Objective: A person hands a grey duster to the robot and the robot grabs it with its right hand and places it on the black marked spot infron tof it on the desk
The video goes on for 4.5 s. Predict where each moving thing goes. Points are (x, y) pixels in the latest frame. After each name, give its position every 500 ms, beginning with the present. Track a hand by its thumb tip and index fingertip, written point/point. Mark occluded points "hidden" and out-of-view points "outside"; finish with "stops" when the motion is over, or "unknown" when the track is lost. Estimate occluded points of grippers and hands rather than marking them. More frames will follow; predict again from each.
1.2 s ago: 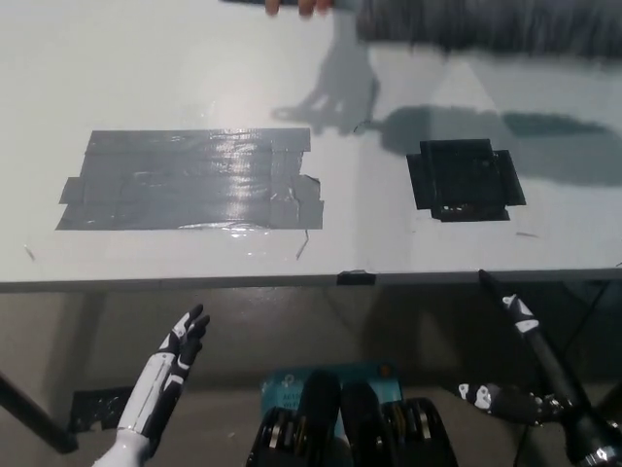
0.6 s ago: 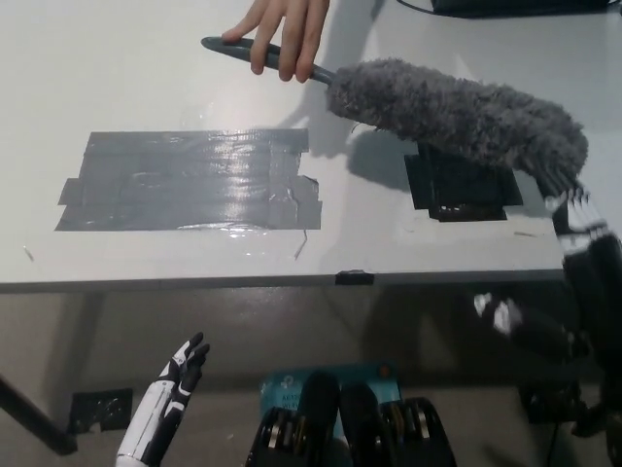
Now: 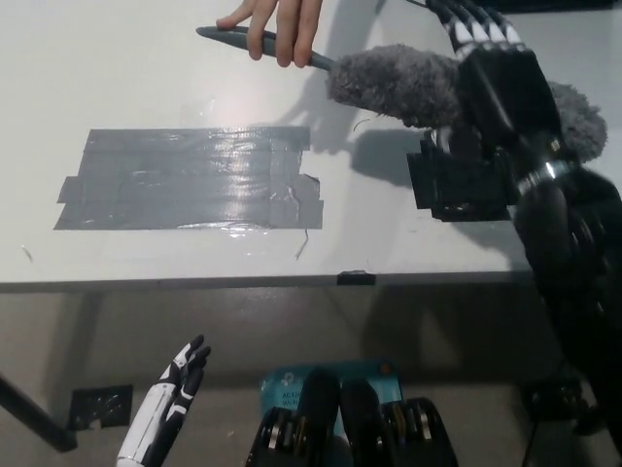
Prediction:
grey fluffy duster: (435, 90) (443, 63) (455, 18) (457, 10) (443, 95) (452, 152) (455, 162) stops
left robot hand: (199, 370)/(201, 337) (200, 363)/(203, 328) (201, 359)/(205, 324) (202, 355)/(206, 319) (203, 348)/(207, 312) (206, 346)/(207, 309) (217, 345)/(208, 305) (217, 344)/(208, 305) (208, 359)/(207, 325) (206, 378)/(205, 346)
right robot hand: (428, 138)/(428, 2) (449, 97)/(437, 8) (470, 51)/(463, 0) (461, 37)/(457, 0) (453, 126)/(442, 70) (454, 153)/(435, 98) (480, 113)/(460, 29) (488, 175)/(513, 53) (440, 411)/(449, 276) (431, 438)/(457, 329)
human hand: (218, 23)/(255, 57) (219, 14)/(259, 44) (238, 0)/(270, 0) outside outside outside outside outside outside outside

